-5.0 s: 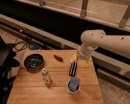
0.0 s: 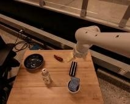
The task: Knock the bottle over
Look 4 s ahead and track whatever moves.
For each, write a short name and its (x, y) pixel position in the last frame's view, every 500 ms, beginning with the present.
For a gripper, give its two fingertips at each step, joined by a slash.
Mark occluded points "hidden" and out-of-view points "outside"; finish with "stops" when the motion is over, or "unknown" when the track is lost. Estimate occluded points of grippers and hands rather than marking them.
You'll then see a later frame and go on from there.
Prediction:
robot's right gripper: (70, 62)/(82, 61) (67, 67)/(71, 67) (55, 73)/(56, 73) (52, 72)/(53, 72) (50, 70)/(51, 70) (50, 69)/(50, 69) (52, 69)/(53, 68) (53, 71)/(54, 70) (46, 73)/(46, 73)

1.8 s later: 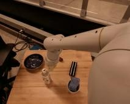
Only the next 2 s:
robot's right gripper: (50, 71)/(51, 71) (50, 69)/(51, 69) (50, 69)/(51, 69) (54, 69)/(55, 69) (50, 73)/(50, 73)

